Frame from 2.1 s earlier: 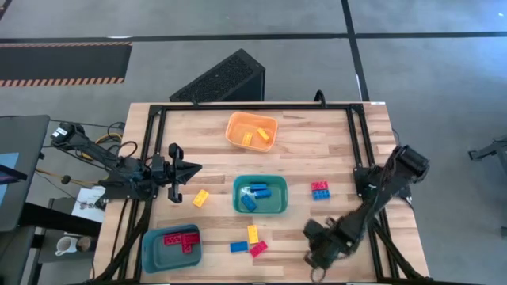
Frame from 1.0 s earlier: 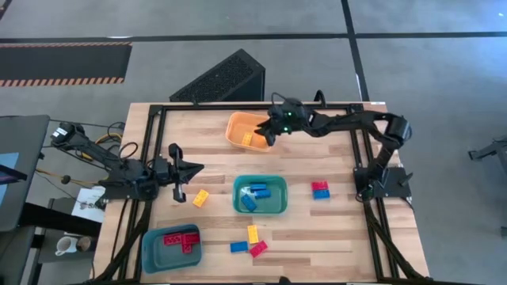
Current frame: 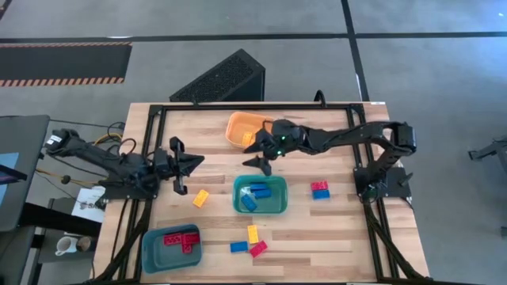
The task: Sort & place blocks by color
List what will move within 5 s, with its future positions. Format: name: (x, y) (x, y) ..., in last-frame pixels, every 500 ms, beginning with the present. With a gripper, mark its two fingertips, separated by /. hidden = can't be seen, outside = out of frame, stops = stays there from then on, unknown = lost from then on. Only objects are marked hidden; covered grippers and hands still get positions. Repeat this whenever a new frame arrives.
robot's left gripper: (204, 158)/(204, 158) (206, 163)/(206, 164) (205, 165)/(205, 165) (205, 164)/(205, 164) (205, 163)/(205, 163) (212, 165)/(212, 168) (218, 168)/(221, 177) (229, 194)/(230, 204) (236, 225)/(235, 237) (239, 233)/(238, 254) (233, 231)/(234, 246)
robot's right gripper: (243, 165)/(244, 153) (230, 180)/(230, 168) (229, 179)/(229, 166) (250, 172)/(253, 158) (275, 174)/(281, 161) (284, 177)/(292, 164) (286, 178)/(294, 165) (287, 180)/(294, 166) (287, 180)/(294, 166) (286, 183)/(293, 169) (285, 185)/(291, 171)

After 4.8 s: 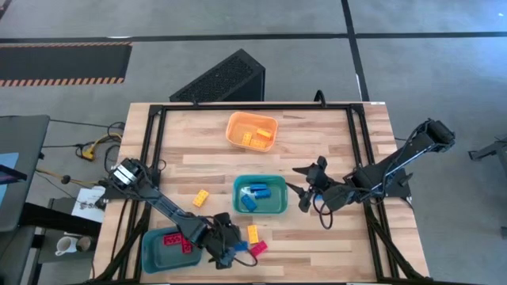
blue block: (238, 246) (242, 243) (243, 241) (244, 241) (244, 241) (247, 233) (252, 218) (257, 203) (257, 198) (257, 207) (257, 207)
robot's left gripper: (235, 232)/(236, 252) (234, 237)/(234, 239) (237, 237)/(237, 239) (246, 235)/(242, 251) (247, 235)/(242, 251) (244, 237)/(241, 250) (242, 234)/(241, 240) (258, 200)/(258, 207) (257, 192)/(259, 205) (242, 182)/(245, 196) (231, 181)/(231, 193)

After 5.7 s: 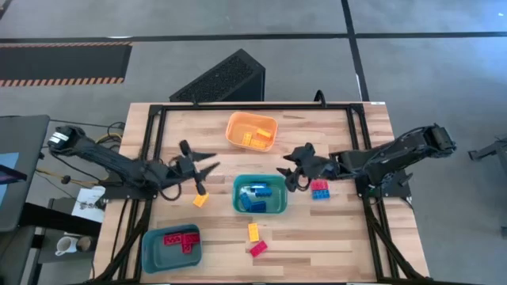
robot's left gripper: (218, 155)/(221, 163) (207, 151)/(209, 156) (208, 153)/(210, 158) (208, 153)/(210, 158) (209, 154)/(211, 159) (209, 154)/(211, 159) (209, 156)/(211, 161) stops
robot's right gripper: (276, 169)/(283, 158) (292, 168)/(299, 157) (309, 178)/(318, 168) (323, 186)/(333, 176) (320, 188)/(331, 179) (320, 185)/(331, 177) (317, 183)/(329, 176) (320, 181)/(331, 174) (323, 184)/(334, 178) (318, 188)/(329, 181) (319, 191)/(330, 184)

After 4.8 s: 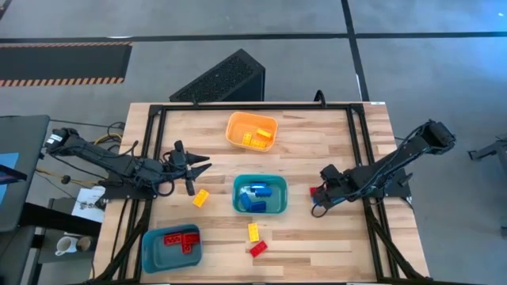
red block: (318, 191) (317, 189) (313, 184) (311, 180) (311, 180) (310, 180) (310, 180) (310, 180) (310, 180) hidden hidden
robot's right gripper: (319, 189)/(329, 182) (320, 190)/(331, 183) (312, 180)/(324, 175) (312, 181)/(322, 174) (310, 182)/(321, 174) (311, 184)/(321, 176) (311, 186)/(320, 177) (311, 187)/(319, 177) (310, 183)/(319, 173) stops

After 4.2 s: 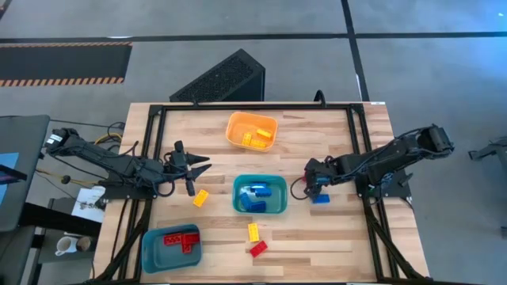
red block: (310, 180) hidden hidden hidden (292, 177) (269, 179) (255, 183) (246, 190) (236, 198) (211, 217) (186, 236)
robot's left gripper: (210, 159)/(211, 164) (210, 159)/(211, 164) (210, 159)/(211, 164) (211, 162)/(212, 167) (215, 176)/(215, 183) (227, 175)/(225, 190) (241, 175)/(239, 195) (249, 176)/(248, 195) (248, 186)/(248, 191) (218, 194)/(216, 200) (186, 237)/(183, 243)
robot's right gripper: (307, 185)/(314, 175) (308, 184)/(315, 174) (308, 185)/(315, 176) (308, 184)/(311, 179) (291, 182)/(295, 177) (267, 185)/(269, 178) (253, 190)/(255, 182) (243, 198)/(245, 189) (244, 201)/(246, 191) (252, 213)/(254, 197) (252, 210)/(255, 194)

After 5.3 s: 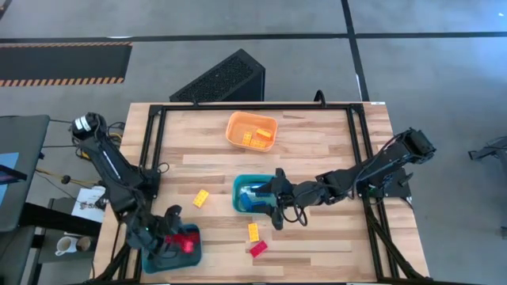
red block: (183, 241) (187, 256) stops
yellow block: (200, 198) (200, 198) (200, 198) (200, 198) (200, 198) hidden hidden (254, 138) (256, 137) stops
robot's left gripper: (188, 237)/(183, 251) (196, 222)/(189, 242) (203, 183)/(206, 195) (204, 183)/(210, 194) (201, 189)/(206, 199) (211, 178)/(213, 183) (240, 143)/(241, 148) (254, 124)/(257, 131) (248, 128)/(249, 139) (222, 156)/(220, 167) (222, 162)/(220, 173)
robot's right gripper: (251, 207)/(254, 191) (252, 207)/(254, 191) (253, 209)/(255, 193) (254, 211)/(257, 194) (258, 215)/(260, 199) (258, 211)/(261, 195) (260, 205)/(265, 190) (261, 203)/(267, 187) (278, 191)/(287, 179) (317, 195)/(323, 181) (316, 196)/(319, 183)

